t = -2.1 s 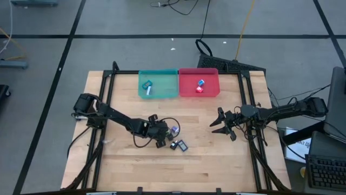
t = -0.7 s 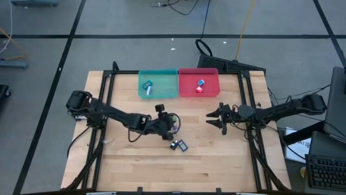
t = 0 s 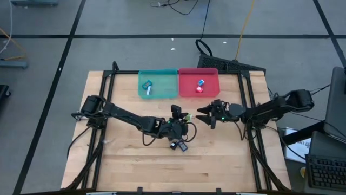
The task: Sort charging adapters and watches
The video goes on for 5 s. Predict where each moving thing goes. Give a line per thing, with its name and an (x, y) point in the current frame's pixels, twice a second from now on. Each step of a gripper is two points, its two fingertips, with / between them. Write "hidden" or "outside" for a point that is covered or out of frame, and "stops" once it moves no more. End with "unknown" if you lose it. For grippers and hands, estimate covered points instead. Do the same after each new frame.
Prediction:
green charging adapter: (188, 118) (188, 115) (187, 115) (187, 116) (188, 116) (195, 113) (201, 104) (201, 91) (205, 88) (209, 86) (210, 85)
robot's left gripper: (187, 113)/(187, 117) (187, 111)/(187, 116) (186, 111)/(186, 115) (186, 112)/(187, 118) (180, 113)/(183, 123) (165, 106)/(169, 115) (148, 106)/(149, 115) (145, 104)/(146, 112) stops
robot's right gripper: (196, 116)/(196, 110) (186, 120)/(187, 114) (186, 119)/(186, 115) (186, 119)/(186, 116) (187, 119)/(187, 116) (194, 116)/(194, 113) (199, 105)/(199, 102) (199, 91)/(201, 88) (208, 83)/(211, 81) (208, 86)/(211, 85) (208, 87)/(211, 85)

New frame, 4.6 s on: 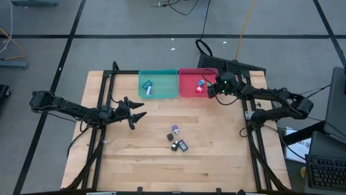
robot's left gripper: (145, 104)/(147, 112) (145, 104)/(147, 112) (145, 104)/(147, 112) (145, 104)/(147, 112) (145, 105)/(147, 112) (151, 110)/(152, 118) (167, 123)/(168, 133) (170, 126)/(171, 135) stops
robot's right gripper: (208, 87)/(211, 85) (208, 87)/(211, 85) (207, 87)/(211, 85) (197, 93)/(198, 90) (194, 122)/(191, 117) (193, 128)/(191, 122) (196, 133)/(193, 126) (192, 138)/(191, 131) (184, 146)/(184, 139) (195, 133)/(195, 127) (187, 144)/(185, 137)

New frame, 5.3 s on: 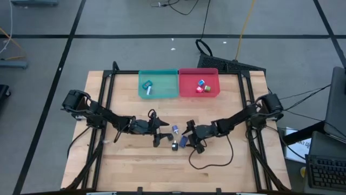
dark blue rectangular watch: (183, 142) (182, 144) (181, 146) (182, 146) (188, 142) (187, 139) (186, 139) (186, 141) (185, 141) (192, 129) (188, 116)
robot's left gripper: (169, 125)/(171, 134) (169, 125)/(171, 134) (169, 125)/(171, 134) (169, 125)/(171, 134) (169, 126)/(170, 135) (169, 127)/(170, 136) (169, 127)/(170, 136) (169, 127)/(170, 136) (169, 127)/(170, 136) (169, 126)/(171, 135) (168, 115)/(172, 119)
robot's right gripper: (185, 145)/(181, 135) (187, 147)/(183, 139) (195, 146)/(193, 141) (196, 148)/(193, 140) (194, 146)/(189, 137) (190, 143)/(186, 134) (188, 141)/(184, 132) (191, 143)/(187, 135) (191, 142)/(188, 138) (195, 131)/(194, 126) (190, 118)/(190, 113)

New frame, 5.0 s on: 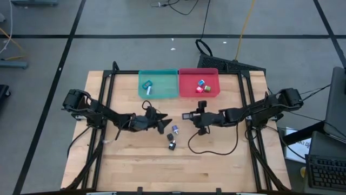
dark blue rectangular watch: (188, 116) (186, 117) (185, 117) (183, 118) (184, 118) (185, 117) (185, 116) (185, 116) (180, 112) (172, 107) (166, 103)
robot's left gripper: (168, 115)/(172, 119) (172, 113)/(176, 118) (175, 112)/(180, 118) (176, 115)/(181, 120) (182, 115)/(186, 120) (183, 115)/(186, 121) (183, 115)/(186, 119) (183, 116)/(184, 118) (177, 109)/(178, 111) (169, 106)/(170, 108) (163, 104)/(164, 105)
robot's right gripper: (190, 118)/(190, 113) (187, 117)/(188, 112) (185, 118)/(186, 113) (185, 120)/(185, 114) (185, 120)/(186, 114) (187, 118)/(187, 112) (187, 118)/(187, 112) (187, 118)/(187, 113) (189, 119)/(190, 113) (200, 121)/(200, 115) (210, 117)/(209, 111)

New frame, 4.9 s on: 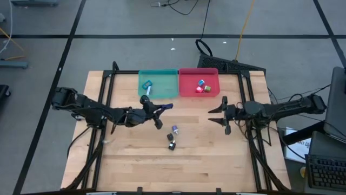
dark blue rectangular watch: (168, 107) (159, 90) (152, 82) (151, 84) (150, 87) stops
robot's left gripper: (165, 106)/(166, 107) (156, 88)/(157, 89) (150, 82)/(152, 83) (149, 85)/(150, 86) (149, 86)/(150, 86) (152, 89)/(153, 89) (163, 98)/(164, 98) (165, 107)/(165, 108) (164, 110)/(166, 118) stops
robot's right gripper: (208, 118)/(208, 113) (213, 123)/(212, 117) (212, 119)/(211, 113) (212, 119)/(211, 114) (212, 119)/(211, 113) (212, 119)/(211, 113) (211, 120)/(210, 114) (201, 128)/(199, 122) (183, 129)/(182, 119) (179, 133)/(178, 123) (177, 132)/(175, 122)

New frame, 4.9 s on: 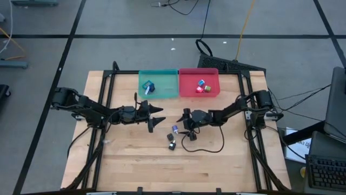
purple charging adapter: (175, 129) (175, 129) (175, 129) (175, 131) (176, 130) (184, 126) (192, 121) (199, 118) (200, 118) (201, 114) (202, 107)
robot's left gripper: (163, 110)/(166, 118) (163, 110)/(166, 118) (163, 110)/(165, 118) (163, 110)/(165, 118) (163, 110)/(165, 118) (163, 110)/(165, 118) (156, 116)/(156, 126) (147, 117)/(146, 126) (142, 115)/(142, 125) (140, 110)/(140, 118) (140, 110)/(140, 118)
robot's right gripper: (178, 132)/(176, 122) (175, 133)/(173, 123) (175, 133)/(174, 126) (176, 133)/(175, 129) (176, 133)/(175, 128) (182, 132)/(181, 127) (195, 127)/(193, 122) (199, 121)/(199, 116) (200, 120)/(199, 116) (200, 117)/(200, 112) (200, 110)/(200, 106)

